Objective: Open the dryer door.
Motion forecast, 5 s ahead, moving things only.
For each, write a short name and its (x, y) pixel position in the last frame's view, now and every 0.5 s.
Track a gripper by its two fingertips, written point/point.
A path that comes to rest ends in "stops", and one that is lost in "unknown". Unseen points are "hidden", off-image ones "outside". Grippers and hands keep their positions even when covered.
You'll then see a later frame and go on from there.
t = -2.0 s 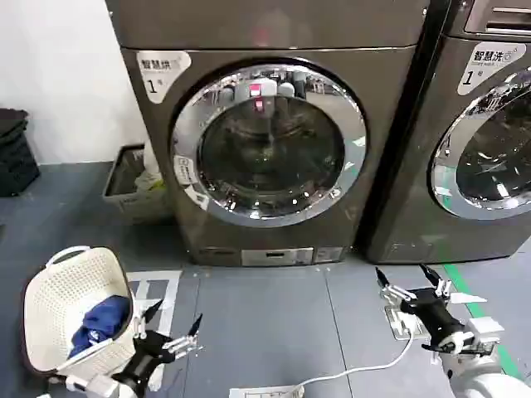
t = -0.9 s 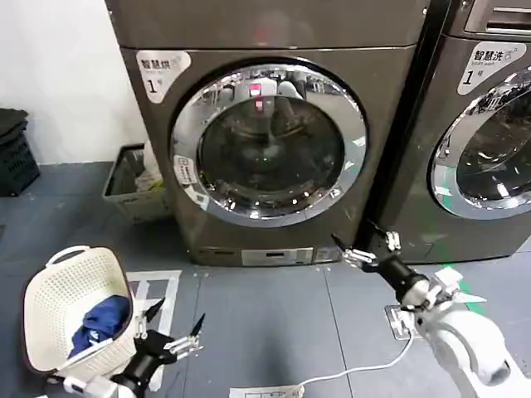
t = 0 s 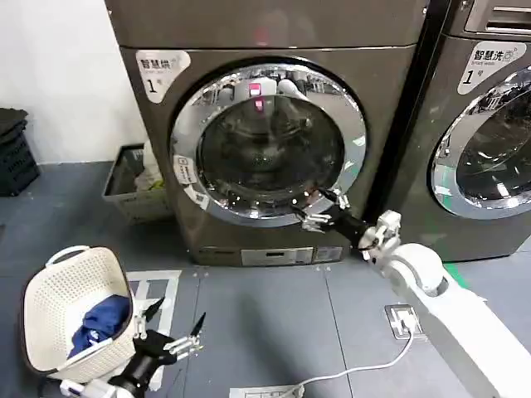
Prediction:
right gripper: (290, 206)/(318, 188) (270, 197)/(298, 180) (248, 197)/(273, 177) (232, 197)/(259, 175) (215, 196)/(243, 174) (200, 195)/(228, 173) (191, 195)/(217, 172) (185, 195)/(210, 172) (178, 197)/(202, 172) (170, 203)/(197, 176) (170, 215)/(194, 183)

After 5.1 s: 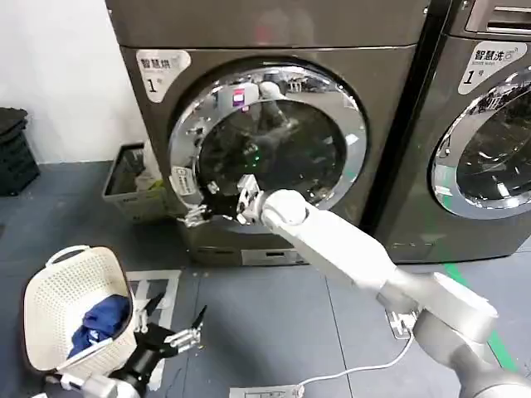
round chrome-rimmed glass dryer door: (268, 149) (267, 154) (268, 162) (271, 173) (277, 185) (290, 197) (295, 204) (308, 211) (335, 222) (385, 234) (430, 235)
left gripper: (165, 292)/(207, 305) (150, 276)/(190, 289) (129, 254)/(169, 264) (125, 233)/(163, 243) (133, 215)/(168, 226) (176, 199)/(207, 218) (215, 200)/(241, 228) (256, 196)/(280, 233) (291, 200)/(314, 235) (325, 202)/(353, 241) (371, 216)/(396, 259)
right gripper: (170, 217)/(194, 184) (185, 228)/(199, 192) (198, 245)/(203, 207) (214, 269)/(214, 226) (231, 297)/(229, 248) (281, 303)/(270, 253) (353, 260)/(349, 211) (419, 246)/(447, 206) (508, 272)/(518, 233) outside outside

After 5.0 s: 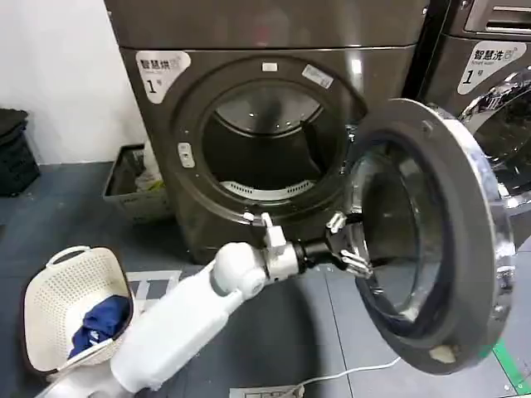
round chrome-rimmed glass dryer door: (430, 235) (451, 231) (464, 219) (467, 209) (468, 199) (465, 193) (462, 185) stops
left gripper: (371, 216)/(396, 259) (413, 233)/(438, 280) (444, 233)/(470, 280) (432, 213)/(462, 252) (409, 200)/(447, 225) (391, 193)/(427, 214) (392, 192)/(430, 213) (421, 198)/(464, 228) (327, 217)/(370, 236) (203, 239)/(243, 243) (100, 261)/(137, 253)

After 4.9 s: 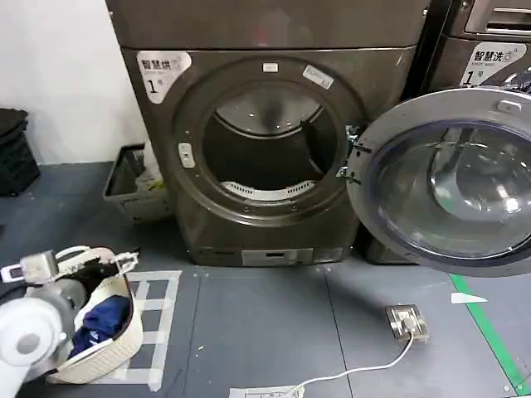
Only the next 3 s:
left gripper: (104, 256)/(141, 248) (89, 277)/(124, 266) (76, 292)/(112, 274) (63, 301)/(101, 278) (59, 304)/(96, 279) (59, 307)/(94, 280) (59, 309)/(92, 281)

